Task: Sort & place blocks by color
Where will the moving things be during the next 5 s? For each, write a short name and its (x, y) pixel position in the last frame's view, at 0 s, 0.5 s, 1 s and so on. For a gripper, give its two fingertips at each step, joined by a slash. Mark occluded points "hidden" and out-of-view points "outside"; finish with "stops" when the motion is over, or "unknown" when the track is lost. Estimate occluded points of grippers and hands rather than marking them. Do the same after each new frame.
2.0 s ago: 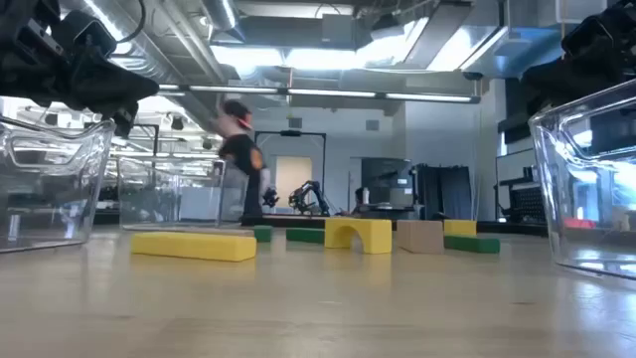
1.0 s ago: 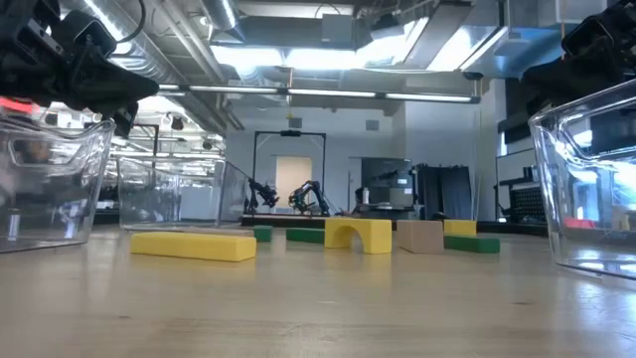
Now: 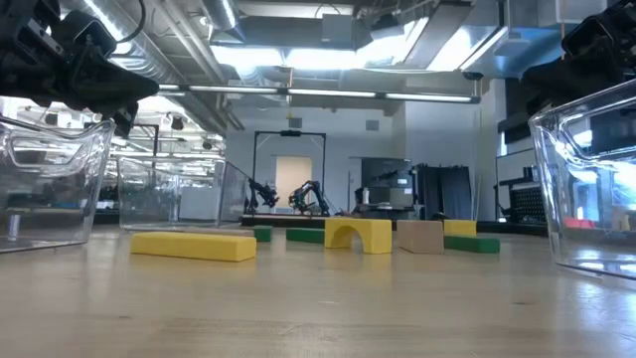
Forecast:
robot's left gripper: (156, 89)/(156, 89) (156, 89)/(156, 89) (156, 89)/(156, 89) (156, 89)/(156, 89) (156, 89)/(156, 89) (156, 89)/(156, 89) (156, 89)/(156, 89) (156, 89)/(156, 89) (157, 60)/(157, 60) (179, 32)/(176, 19) (225, 78)/(218, 54)

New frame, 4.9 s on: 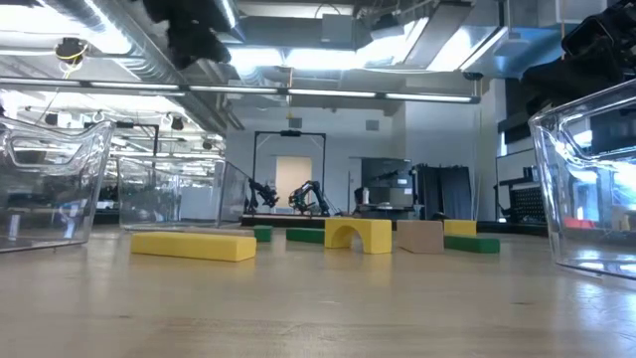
flat tan wooden block: (223, 236) (223, 236) (223, 236) (222, 236) (220, 236) (232, 197) (247, 153) hidden hidden hidden hidden
robot's left gripper: (230, 62)/(226, 35) (225, 171)/(201, 170) (255, 200)/(242, 201) (240, 226)/(223, 234) (227, 238)/(205, 245) (228, 231)/(218, 235) (298, 34)/(300, 23) outside outside outside outside
robot's right gripper: (522, 75)/(519, 78) (522, 75)/(519, 77) (522, 75)/(519, 77) (522, 75)/(519, 77) (522, 75)/(519, 77) (522, 75)/(519, 77) (522, 75)/(519, 77) (522, 75)/(519, 77) (521, 66)/(519, 68) outside outside

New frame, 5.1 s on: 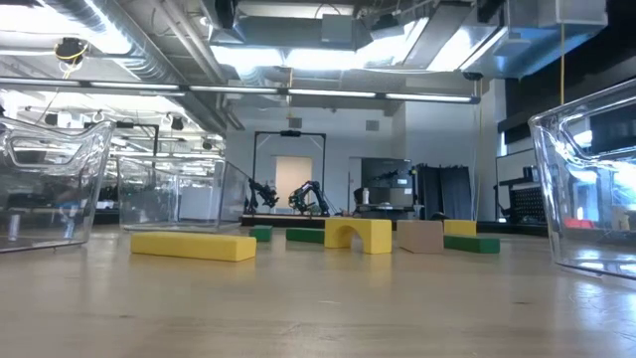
robot's right gripper: outside outside outside/(319, 1) outside/(308, 8) outside outside outside outside outside outside outside

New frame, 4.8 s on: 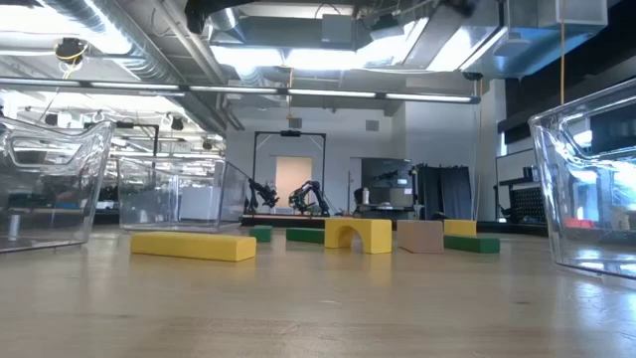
robot's left gripper: outside outside (258, 3)/outside (258, 3)/outside (259, 1)/outside outside outside stops
robot's right gripper: outside outside outside outside outside outside outside outside (464, 122)/(458, 133) (467, 204)/(447, 202) (465, 228)/(446, 224)

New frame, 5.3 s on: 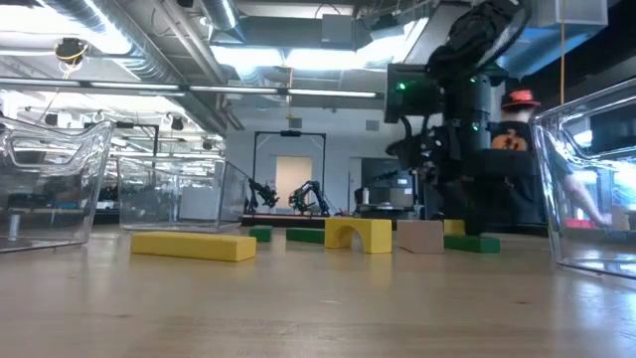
small yellow block: (460, 231) (460, 231) (460, 231) (460, 231) (460, 231) (460, 231) (460, 231) (436, 129) (411, 26) (403, 5) (400, 3)
robot's right gripper: (469, 235)/(455, 232) (470, 238)/(462, 236) (470, 236)/(461, 236) (463, 236)/(458, 237) (451, 235)/(448, 236) (455, 236)/(450, 236) (455, 236)/(452, 235) (450, 159)/(450, 167) outside/(394, 21) outside/(392, 13) outside/(392, 12)

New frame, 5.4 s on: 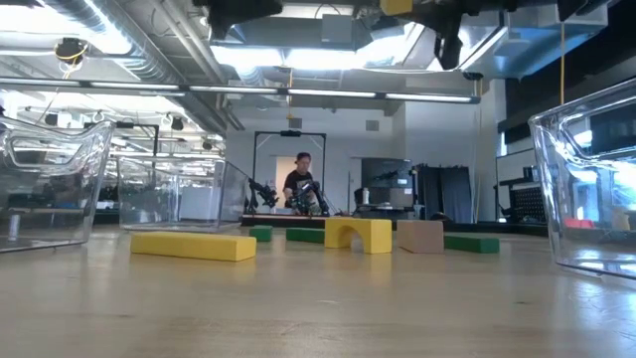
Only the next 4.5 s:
small yellow block: (396, 2) hidden hidden hidden hidden (242, 1) hidden hidden hidden (131, 3)
robot's left gripper: (283, 4)/outside outside outside outside outside (267, 2)/outside outside outside outside (142, 8)/outside
robot's right gripper: outside/(382, 12) outside/(350, 7) outside outside outside/(333, 4) outside/(394, 24) outside stops

